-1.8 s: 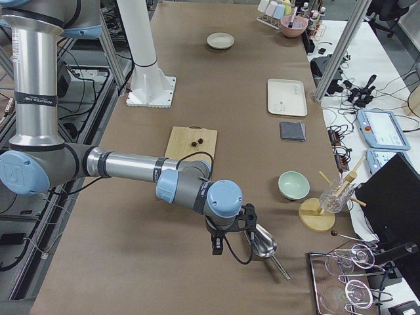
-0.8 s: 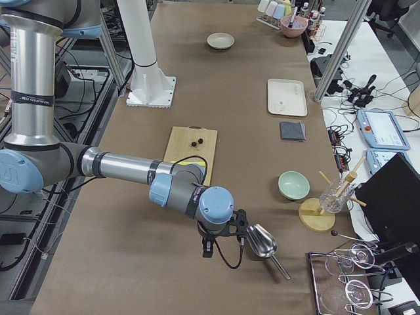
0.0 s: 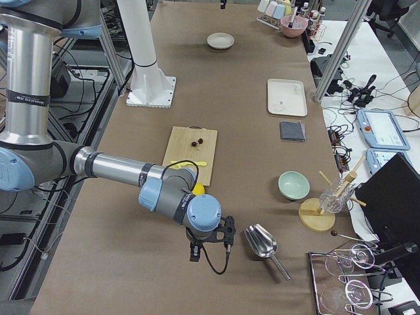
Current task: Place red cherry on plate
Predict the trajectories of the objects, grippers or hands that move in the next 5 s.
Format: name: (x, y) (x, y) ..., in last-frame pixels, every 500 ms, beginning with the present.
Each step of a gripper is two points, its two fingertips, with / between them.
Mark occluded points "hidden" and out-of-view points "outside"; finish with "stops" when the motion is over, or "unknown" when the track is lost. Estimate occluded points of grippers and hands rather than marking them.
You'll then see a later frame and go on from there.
round cream plate: (220, 41) (220, 41) (220, 41) (220, 41) (220, 41) (220, 41) (219, 42) (221, 43) (225, 47) (231, 57) (231, 68)
robot's left gripper: (222, 10)/(220, 11) (219, 18)/(217, 19) (220, 26)/(218, 28) (219, 32)/(218, 33) (218, 34)/(217, 36) (217, 38)/(217, 38) (218, 38)/(218, 38) (218, 39)/(218, 39) (220, 43)/(220, 43) (228, 51)/(228, 51) (226, 65)/(226, 65)

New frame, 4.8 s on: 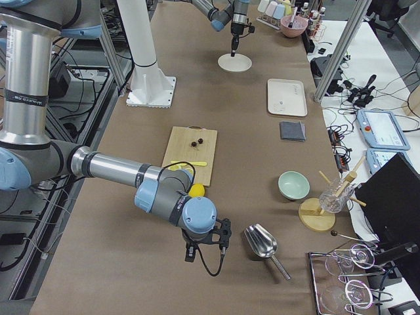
round cream plate: (235, 62) (225, 75) (216, 88) (215, 89) stops
robot's left gripper: (230, 59)/(230, 59) (220, 72)/(220, 73) (214, 80)/(214, 80) (213, 82)/(213, 83) (215, 75)/(214, 79) (221, 47)/(220, 49) (227, 23)/(226, 25) (231, 14)/(230, 17) stops
robot's right gripper: (194, 227)/(190, 253) (195, 226)/(190, 252) (192, 227)/(187, 253) (188, 227)/(184, 252) (189, 225)/(184, 250) (194, 221)/(190, 246) (197, 213)/(195, 239) (200, 206)/(199, 232) (202, 202)/(202, 227) (206, 192)/(206, 216) (208, 187)/(207, 211)

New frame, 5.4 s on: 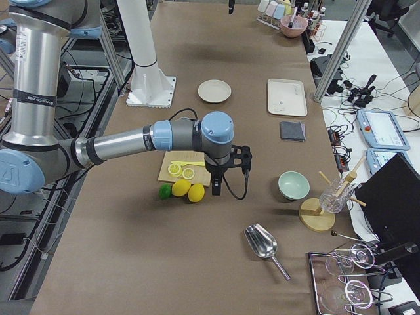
pair of dark red cherries: hidden hidden (197, 142) (197, 142) (197, 142) (197, 142) (197, 142) (197, 142) (198, 140) (200, 134) (204, 121)
robot's left gripper: (230, 14)/(228, 15) (230, 14)/(228, 15) (230, 11)/(229, 12) (232, 7)/(231, 8) (232, 6)/(231, 7) (232, 6)/(231, 6) (232, 5)/(232, 5) (233, 4)/(233, 5) (234, 3)/(234, 4) (234, 1)/(234, 2) outside
robot's right gripper: (216, 171)/(216, 193) (210, 141)/(211, 160) (206, 121)/(209, 136) (197, 117)/(202, 131) (190, 129)/(198, 140) (193, 136)/(202, 145) (195, 134)/(203, 143) (198, 138)/(204, 145) (200, 142)/(202, 145) (201, 138)/(203, 140) (208, 117)/(210, 119)

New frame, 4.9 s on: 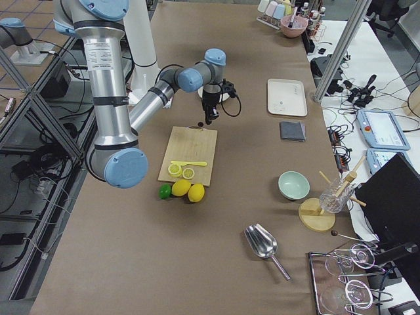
pair of dark red cherries: (204, 123) (206, 100) (209, 83) (210, 76) (211, 79) (212, 82) (214, 89) (215, 92) stops
robot's left gripper: outside outside outside outside outside outside outside outside outside outside (226, 1)/(226, 3)
robot's right gripper: (207, 121)/(209, 123) (210, 98)/(212, 100) (215, 81)/(216, 83) (211, 72)/(211, 74) (211, 71)/(212, 73) (215, 82)/(215, 84) (217, 91)/(217, 92) (216, 86)/(219, 91) (212, 67)/(216, 76) (218, 86)/(223, 95) (235, 122)/(242, 134)

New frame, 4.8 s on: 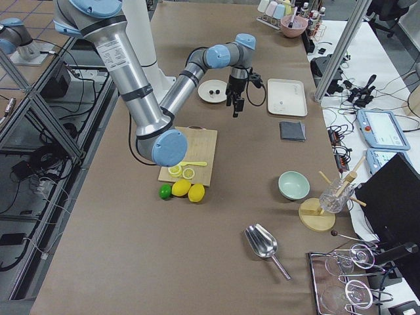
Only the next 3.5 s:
robot's left gripper: outside (230, 4)/(228, 5) (231, 3)/(228, 4) (230, 3)/(227, 4) (234, 6)/(231, 8) (237, 5)/(234, 7) outside/(234, 2) outside
robot's right gripper: (228, 108)/(235, 118) (243, 137)/(250, 152) (243, 150)/(249, 169) (241, 190)/(248, 214) (241, 193)/(249, 217) (240, 181)/(248, 205) (241, 184)/(249, 207) (238, 189)/(245, 212)

